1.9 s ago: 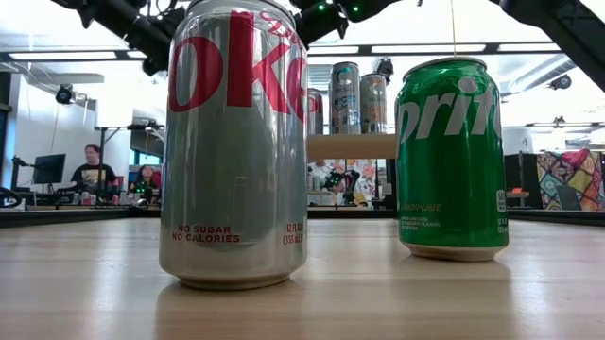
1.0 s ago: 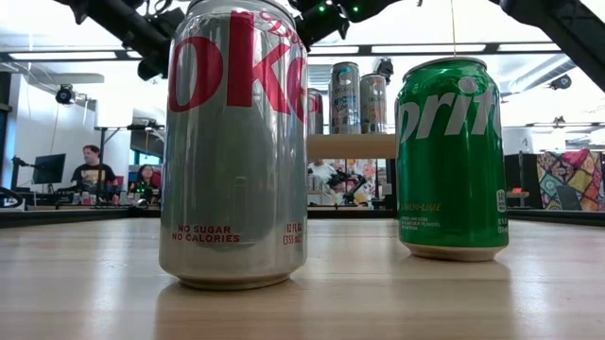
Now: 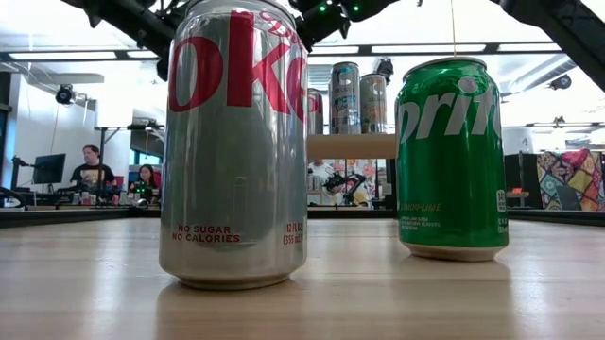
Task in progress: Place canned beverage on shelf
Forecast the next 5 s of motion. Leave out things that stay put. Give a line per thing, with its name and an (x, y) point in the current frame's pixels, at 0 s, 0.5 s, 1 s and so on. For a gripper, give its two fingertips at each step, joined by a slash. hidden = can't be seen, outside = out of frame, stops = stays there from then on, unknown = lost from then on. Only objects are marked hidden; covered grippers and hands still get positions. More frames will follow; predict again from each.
robot's left gripper: (225, 80)/(225, 80) (222, 62)/(222, 62) (216, 70)/(216, 70) (219, 76)/(219, 76) (221, 76)/(221, 76) (219, 70)/(219, 70) (216, 71)/(216, 71) (217, 75)/(217, 75) (220, 74)/(220, 74) (215, 58)/(215, 58) (218, 24)/(218, 24)
robot's right gripper: (241, 70)/(241, 71) (241, 71)/(242, 71) (241, 69)/(241, 70) (240, 69)/(241, 69) (243, 75)/(243, 75) (246, 76)/(246, 76) (244, 76)/(244, 77) (238, 69)/(238, 69) (239, 72)/(239, 72) (242, 74)/(242, 74) (240, 48)/(240, 48)

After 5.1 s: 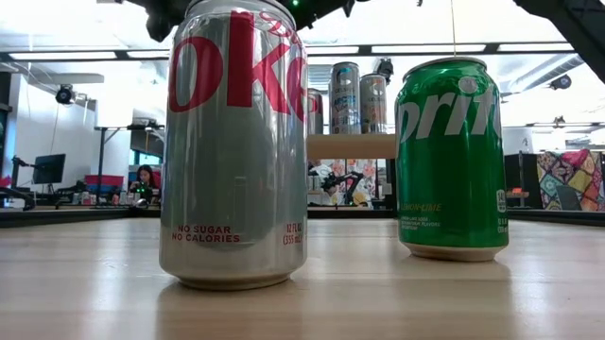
robot's left gripper: (220, 17)/(220, 17) (219, 4)/(219, 4) (219, 4)/(219, 4) (222, 3)/(222, 3) (218, 32)/(218, 32) (213, 51)/(213, 51) (206, 58)/(206, 58) (210, 71)/(210, 71) (220, 79)/(220, 79) (230, 86)/(230, 86) (214, 76)/(214, 76)
robot's right gripper: (238, 44)/(238, 44) (233, 39)/(233, 39) (233, 39)/(233, 39) (238, 26)/(238, 27) (241, 29)/(242, 29) (258, 41)/(258, 41) (269, 37)/(269, 37) (275, 48)/(275, 48) (281, 42)/(281, 42) (286, 45)/(286, 45) (286, 45)/(286, 46)

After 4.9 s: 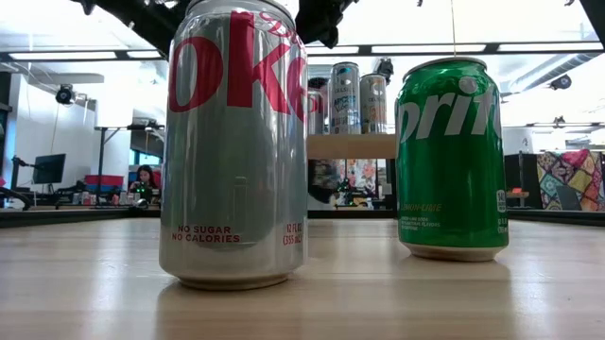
robot's left gripper: (223, 75)/(223, 75) (213, 83)/(213, 83) (218, 85)/(218, 85) (210, 59)/(210, 59) (218, 60)/(218, 60) (221, 73)/(221, 73) (220, 77)/(220, 77) (220, 73)/(220, 73) (217, 46)/(217, 46) (212, 41)/(212, 41) (211, 42)/(211, 42)
robot's right gripper: (286, 45)/(286, 45) (286, 45)/(286, 46) (286, 45)/(286, 46) (278, 49)/(279, 49) (261, 40)/(261, 40) (247, 49)/(247, 49) (245, 59)/(245, 60) (246, 58)/(246, 58) (256, 38)/(256, 39) (285, 73)/(285, 73) (275, 80)/(275, 80)

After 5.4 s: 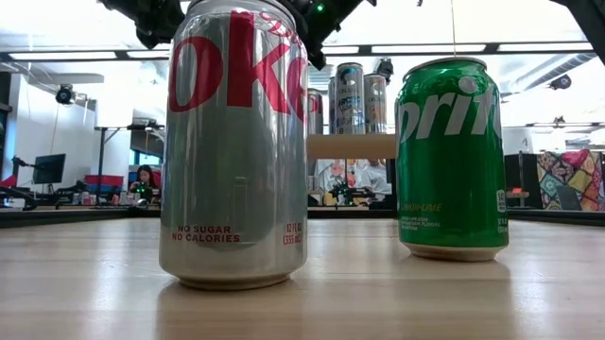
robot's left gripper: (211, 44)/(211, 44) (211, 45)/(211, 45) (212, 48)/(212, 48) (202, 60)/(202, 60) (194, 68)/(194, 68) (176, 60)/(176, 60) (170, 56)/(170, 56) stops
robot's right gripper: (268, 73)/(268, 73) (265, 69)/(265, 69) (255, 71)/(255, 71) (259, 72)/(259, 72) (257, 78)/(257, 78) (263, 89)/(263, 89) (253, 87)/(253, 87) (252, 88)/(253, 88) (248, 82)/(248, 82) (244, 87)/(245, 87) (246, 82)/(246, 82)

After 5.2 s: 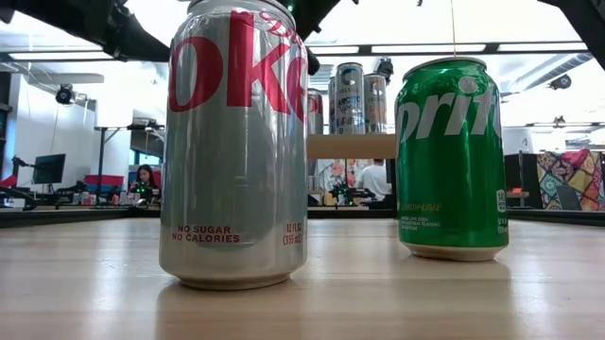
robot's left gripper: (181, 58)/(181, 58) (195, 57)/(195, 57) (197, 67)/(197, 67) (202, 73)/(202, 73) (203, 73)/(203, 73) (189, 62)/(189, 62) (181, 56)/(181, 56) stops
robot's right gripper: (248, 76)/(249, 77) (247, 71)/(247, 71) (244, 66)/(244, 66) (244, 66)/(244, 66) (244, 66)/(244, 66) (260, 68)/(261, 69) (260, 56)/(260, 56) (254, 58)/(254, 58) (251, 53)/(251, 53) (251, 71)/(251, 71) (248, 79)/(248, 79)

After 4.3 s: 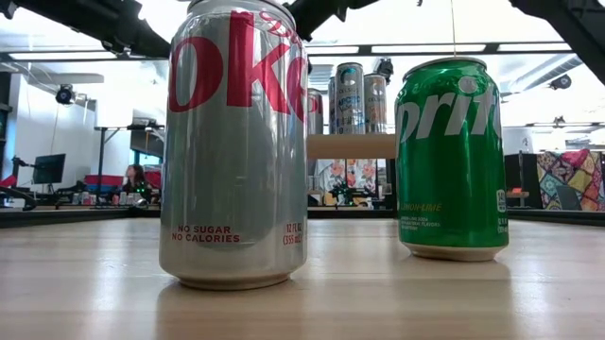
robot's left gripper: (182, 55)/(182, 55) (181, 56)/(181, 56) (181, 56)/(181, 56) (181, 56)/(181, 56) (181, 56)/(181, 56) (184, 47)/(184, 47) (184, 46)/(184, 46) (184, 44)/(184, 44) outside outside outside
robot's right gripper: (247, 68)/(247, 69) (249, 81)/(249, 81) (246, 75)/(246, 76) (242, 75)/(243, 75) (242, 75)/(242, 75) (235, 49)/(236, 49) (242, 23)/(242, 24) (256, 25)/(256, 25) outside outside outside

